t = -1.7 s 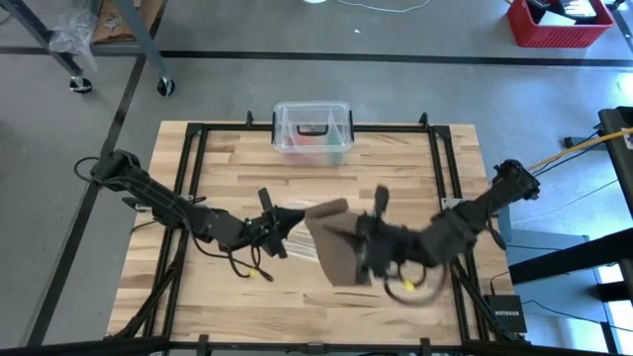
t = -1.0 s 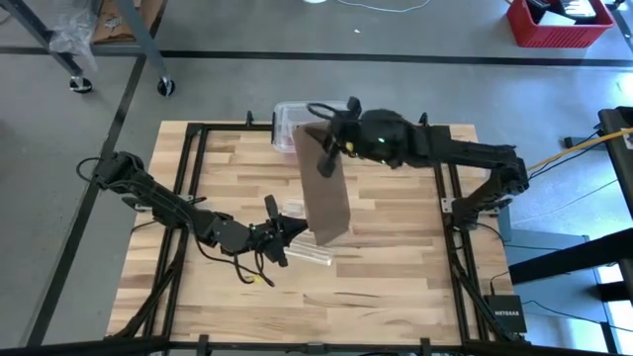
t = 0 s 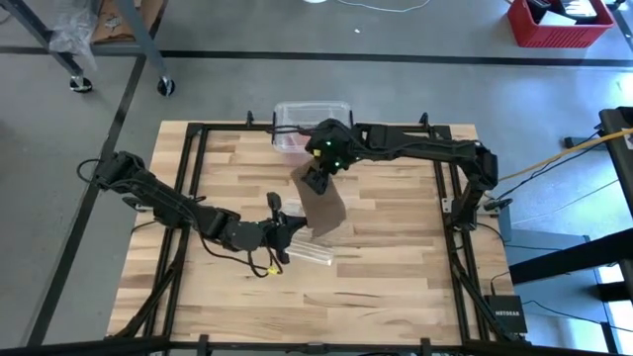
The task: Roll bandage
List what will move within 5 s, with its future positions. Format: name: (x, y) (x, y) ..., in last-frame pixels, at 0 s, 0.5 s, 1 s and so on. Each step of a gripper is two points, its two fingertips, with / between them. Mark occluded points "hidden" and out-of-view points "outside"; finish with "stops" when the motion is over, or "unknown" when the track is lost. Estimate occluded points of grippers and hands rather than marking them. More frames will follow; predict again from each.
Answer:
brown elastic bandage: (319, 199) (321, 206) (323, 214) (327, 221) (333, 227) (336, 223) (338, 223) (346, 222) (346, 225) (338, 236) (332, 245)
robot's left gripper: (309, 219)/(309, 219) (308, 219)/(308, 219) (308, 220)/(308, 220) (313, 225)/(313, 225) (314, 225)/(314, 225) (316, 233)/(316, 233) (305, 254)/(305, 254) (306, 232)/(306, 232) (305, 233)/(305, 233) (307, 237)/(307, 237) (303, 239)/(303, 239)
robot's right gripper: (302, 179)/(309, 167) (317, 187)/(323, 174) (363, 228)/(364, 209) (349, 239)/(349, 221) (341, 249)/(340, 239) (339, 213)/(339, 212) (346, 191)/(350, 181) (369, 205)/(374, 186) (381, 220)/(385, 201) (361, 235)/(364, 222) (365, 241)/(366, 223)

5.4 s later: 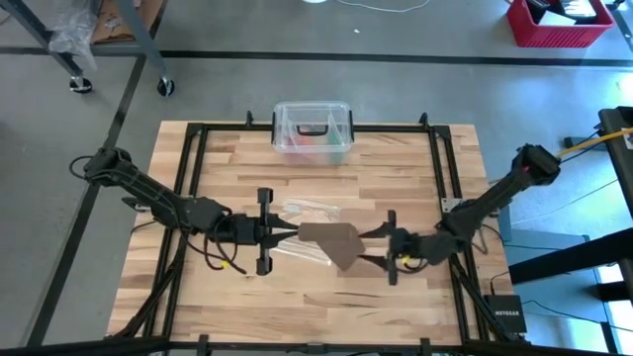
brown elastic bandage: (334, 241) (334, 243) (334, 243) (329, 246) (327, 236) (328, 233) (333, 232) (342, 233) (340, 218) (329, 192) (337, 195)
robot's left gripper: (304, 232)/(304, 232) (305, 234)/(305, 234) (304, 234)/(304, 234) (303, 237)/(303, 237) (296, 230)/(296, 230) (297, 222)/(297, 222) (296, 206)/(296, 206) (308, 186)/(308, 186) (320, 204)/(320, 204) (322, 221)/(322, 221) (325, 223)/(325, 223)
robot's right gripper: (358, 255)/(359, 236) (351, 250)/(352, 233) (340, 247)/(340, 230) (330, 255)/(329, 249) (331, 250)/(331, 249) (332, 250)/(332, 249) (340, 277)/(340, 277) (342, 295)/(342, 294) (330, 255)/(329, 254) (308, 149)/(308, 149) (320, 165)/(326, 154)

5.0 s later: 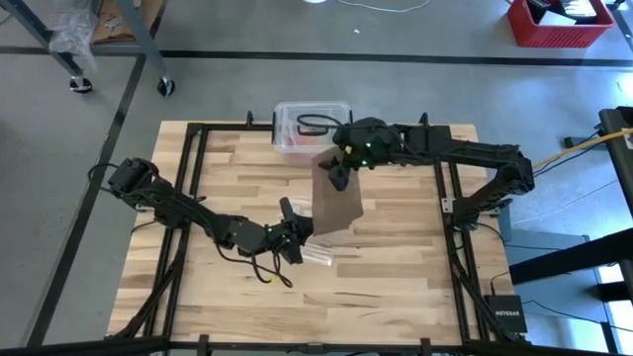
brown elastic bandage: (336, 194) (341, 205) (341, 216) (340, 219) (340, 220) (340, 220) (340, 219) (338, 222) (331, 236) stops
robot's left gripper: (324, 223)/(324, 223) (329, 228)/(329, 228) (327, 234)/(327, 234) (326, 247)/(326, 247) (323, 251)/(323, 251) (322, 249)/(322, 249) (322, 248)/(322, 248) (322, 247)/(322, 247) (322, 240)/(322, 240) stops
robot's right gripper: (319, 164)/(325, 153) (336, 176)/(344, 164) (328, 191)/(335, 178) (338, 181)/(345, 167) (344, 191)/(350, 178) (333, 190)/(341, 174) (333, 191)/(341, 174) (337, 172)/(347, 154) (338, 180)/(347, 161) (357, 197)/(363, 175) (379, 214)/(384, 194)

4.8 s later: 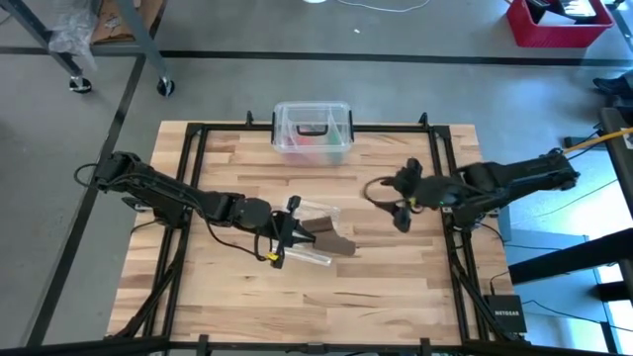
brown elastic bandage: (329, 238) (335, 236) (338, 230) (341, 224) (342, 219) (341, 214) (342, 216) (345, 220) (347, 224) (341, 213) (337, 213)
robot's left gripper: (318, 240)/(318, 240) (321, 236)/(321, 236) (322, 217)/(322, 217) (320, 216)/(320, 216) (319, 214)/(319, 214) (315, 200)/(315, 200) (313, 192)/(313, 192) (324, 202)/(324, 202) (329, 210)/(329, 210) (331, 224)/(331, 224) (329, 221)/(329, 221)
robot's right gripper: (375, 205)/(380, 185) (378, 224)/(382, 205) (355, 230)/(357, 208) (347, 228)/(348, 219) (347, 228)/(347, 228) (344, 244)/(344, 244) (347, 258)/(347, 258) (346, 267)/(346, 267) (345, 231)/(345, 231) (334, 188)/(334, 188) (331, 204)/(334, 191)

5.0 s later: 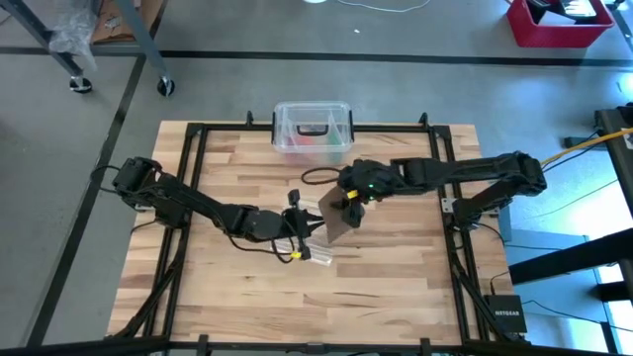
brown elastic bandage: (337, 213) (333, 213) (335, 213) (335, 217) (339, 221) (339, 221) (340, 221) (341, 224) (343, 226) (345, 223) (346, 221)
robot's left gripper: (329, 221)/(329, 221) (326, 218)/(326, 218) (326, 218)/(326, 218) (326, 219)/(326, 219) (326, 219)/(326, 219) (326, 220)/(326, 220) (328, 220)/(328, 220) (328, 221)/(328, 221) (328, 224)/(328, 224) (326, 232)/(326, 232) (326, 241)/(326, 241)
robot's right gripper: (331, 204)/(334, 191) (332, 211)/(336, 195) (336, 214)/(340, 197) (344, 216)/(347, 200) (370, 230)/(372, 211) (366, 250)/(367, 233) (348, 238)/(351, 221) (342, 245)/(342, 239) (349, 246)/(349, 244) (361, 202)/(361, 200) (351, 189)/(354, 182)

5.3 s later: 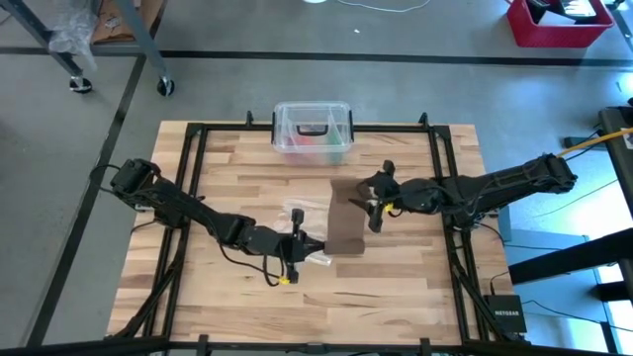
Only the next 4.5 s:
brown elastic bandage: (347, 220) (347, 221) (346, 223) (343, 241) (344, 241) (345, 233) (346, 224) (344, 216) (343, 207) (341, 200)
robot's left gripper: (327, 245)/(327, 245) (327, 247)/(327, 247) (327, 246)/(327, 246) (326, 244)/(326, 244) (326, 239)/(326, 239) (326, 216)/(326, 216) (324, 220)/(324, 220) (322, 220)/(322, 220) (309, 202)/(309, 202) (311, 182)/(311, 182)
robot's right gripper: (349, 199)/(353, 183) (344, 207)/(351, 189) (349, 206)/(357, 189) (353, 218)/(361, 204) (368, 230)/(370, 209) (365, 232)/(368, 210) (350, 230)/(351, 215) (348, 228)/(348, 227) (346, 232)/(346, 232) (353, 255)/(353, 255)

